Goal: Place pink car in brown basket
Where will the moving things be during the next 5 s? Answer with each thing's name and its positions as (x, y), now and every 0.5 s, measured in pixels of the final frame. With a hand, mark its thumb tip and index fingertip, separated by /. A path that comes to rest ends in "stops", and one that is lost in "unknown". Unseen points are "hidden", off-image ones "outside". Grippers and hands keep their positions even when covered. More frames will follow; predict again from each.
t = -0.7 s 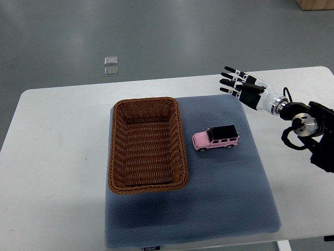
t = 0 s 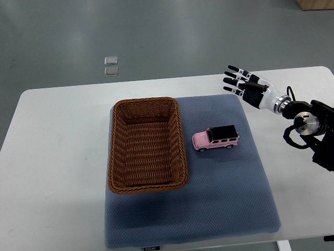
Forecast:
pink toy car: (216, 138) (216, 138) (216, 138) (216, 138) (216, 138) (216, 138) (216, 138) (217, 136) (218, 133) (202, 109) (168, 119)
black and white robot hand: (246, 83)/(229, 66) (244, 83)/(226, 66) (238, 86)/(223, 67) (222, 101)/(216, 74) (230, 126)/(207, 96) (230, 138)/(204, 110) (226, 148)/(202, 118) (223, 148)/(202, 123) (221, 142)/(206, 125) (208, 118)/(191, 100) (175, 127)/(156, 109)

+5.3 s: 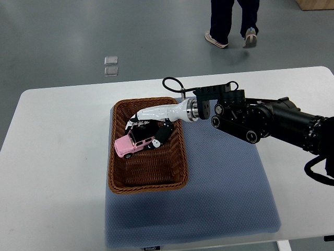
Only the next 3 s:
pink toy car: (137, 141) (145, 141) (148, 142) stops
black and white robot hand: (145, 148)/(126, 131) (152, 148)/(133, 132) (150, 145)/(125, 118) (155, 107)/(138, 74) (188, 78)/(177, 52) (222, 75)/(206, 57) (228, 77)/(213, 60)

